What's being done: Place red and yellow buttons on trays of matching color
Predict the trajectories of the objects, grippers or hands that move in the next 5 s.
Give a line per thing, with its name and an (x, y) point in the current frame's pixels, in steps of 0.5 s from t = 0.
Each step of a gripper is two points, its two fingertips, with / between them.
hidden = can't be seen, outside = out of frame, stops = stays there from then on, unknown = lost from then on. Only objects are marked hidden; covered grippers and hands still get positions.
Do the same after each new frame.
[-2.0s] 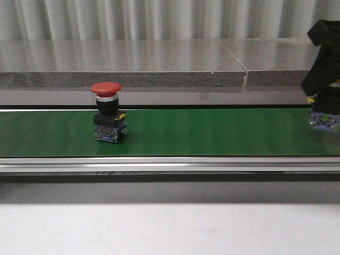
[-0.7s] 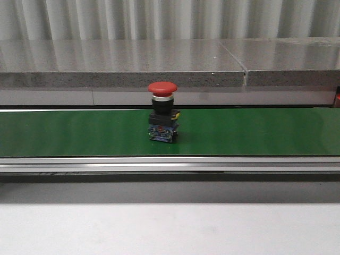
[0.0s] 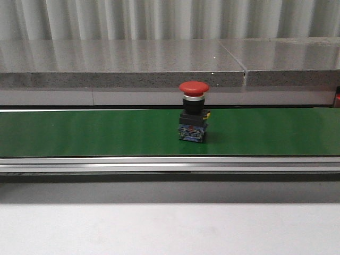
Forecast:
red push button: (194, 112) (216, 112) (237, 112) (260, 111) (283, 111) (305, 111) (324, 107) (331, 88) (338, 69) hidden hidden
black gripper: outside outside outside outside outside outside (326, 101)/(339, 99) (332, 78)/(339, 76) (338, 56)/(339, 53) outside outside

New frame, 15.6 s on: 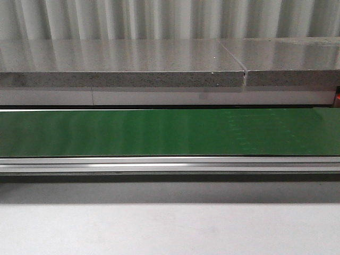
yellow push button: hidden hidden (6, 109) (22, 108) (42, 108) (65, 107) (88, 107) (108, 107) (129, 107) (148, 107) (169, 107)

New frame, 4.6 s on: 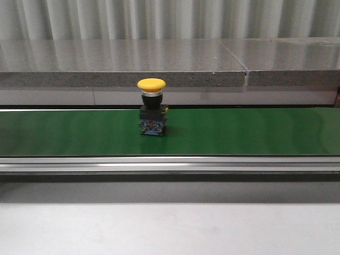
yellow push button: (152, 107) (173, 107) (194, 107) (215, 107) (236, 106) (256, 106) (277, 106) (297, 106) hidden hidden hidden
red push button: hidden hidden (14, 109) (28, 108) (49, 108) (68, 108) (88, 108) (109, 108) (129, 108) (149, 107) (170, 107)
black gripper: outside outside outside outside outside outside (286, 92)/(330, 92) (282, 101)/(316, 100) outside outside outside

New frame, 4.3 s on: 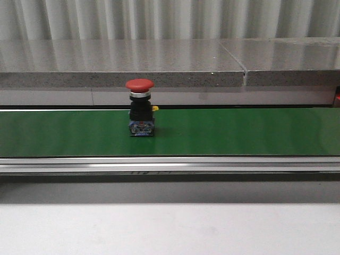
red push button: (141, 107) (162, 107) (182, 107) (203, 107) (223, 107) (244, 107) (266, 106) (288, 106) (309, 106) (329, 106) (334, 95)
black gripper: outside outside outside outside outside outside outside outside outside (308, 95)/(339, 95) (318, 95)/(339, 95)

